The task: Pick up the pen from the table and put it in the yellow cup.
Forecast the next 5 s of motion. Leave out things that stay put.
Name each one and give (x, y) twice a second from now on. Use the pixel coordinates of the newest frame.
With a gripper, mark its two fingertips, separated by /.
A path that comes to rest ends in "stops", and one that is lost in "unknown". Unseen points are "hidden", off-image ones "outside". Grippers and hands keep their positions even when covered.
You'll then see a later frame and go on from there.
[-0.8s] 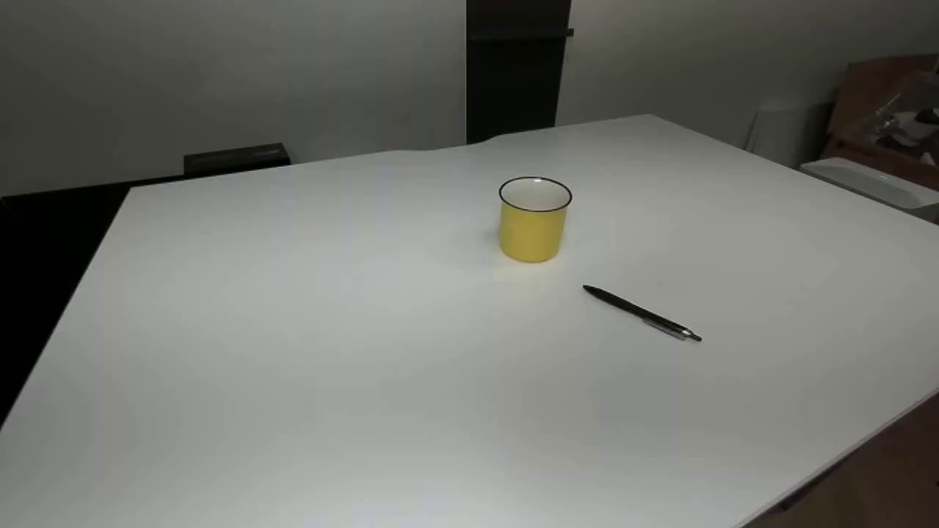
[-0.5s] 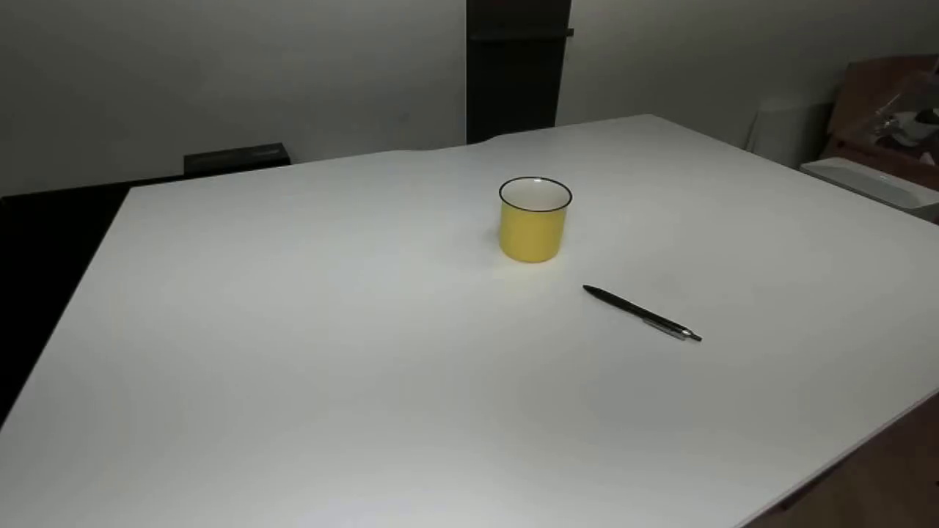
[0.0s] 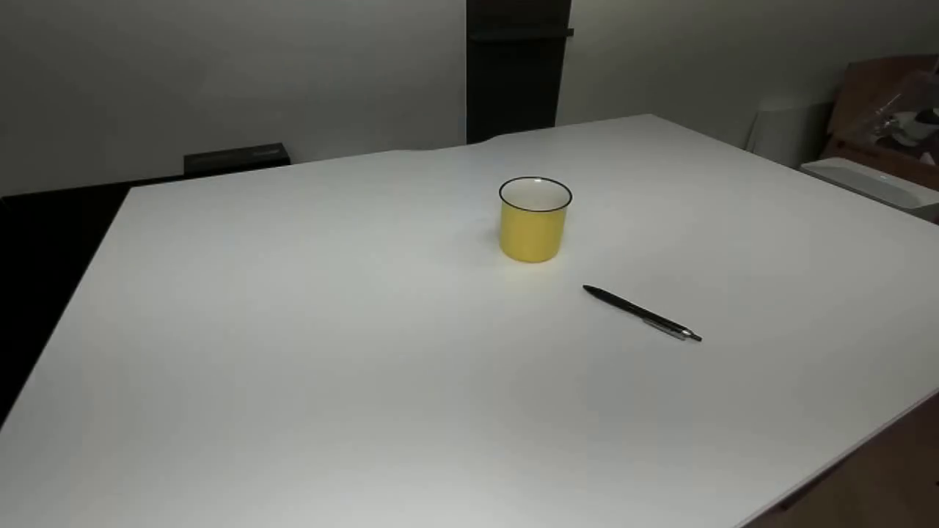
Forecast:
black pen: (643, 314) (643, 314) (643, 314) (643, 314) (643, 314) (643, 314) (643, 314) (643, 314) (643, 313) (644, 305) (651, 274)
gripper: outside outside (784, 76)/(731, 107) (769, 99)/(720, 133) (712, 179)/(677, 219) (708, 204)/(677, 246) (697, 243)/(669, 287) (665, 281)/(639, 326) (632, 297)/(618, 320) (621, 298)/(617, 304) (631, 261)/(626, 266)

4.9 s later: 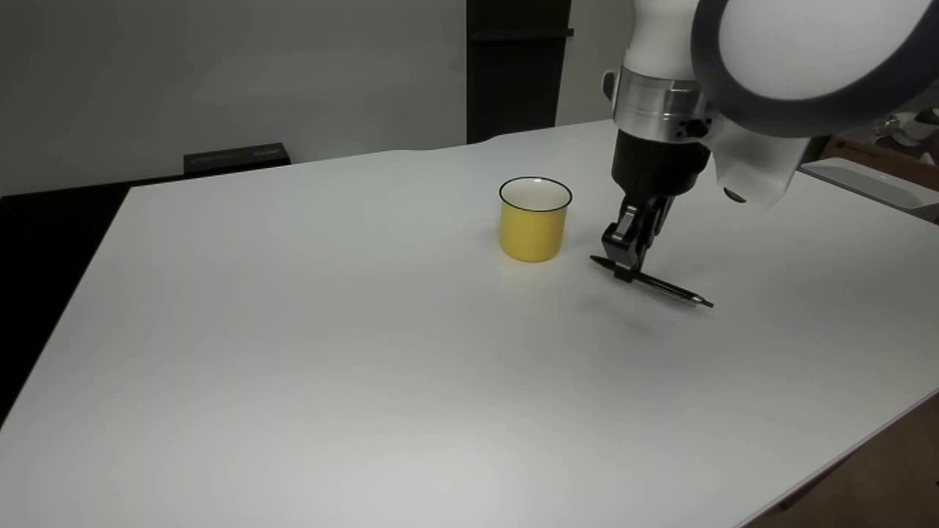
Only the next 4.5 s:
black pen: (651, 282) (648, 223) (645, 165) (645, 121) (657, 133) (633, 130) (599, 147) (575, 164) (558, 180) (537, 197)
gripper: (628, 271)/(624, 277) (626, 172)/(620, 176) (616, 114)/(608, 116) (622, 133)/(614, 135) (654, 161)/(645, 163) (614, 149)/(604, 151) (583, 165)/(574, 167) (565, 179)/(557, 180) (565, 186)/(544, 189) (571, 175)/(520, 181)

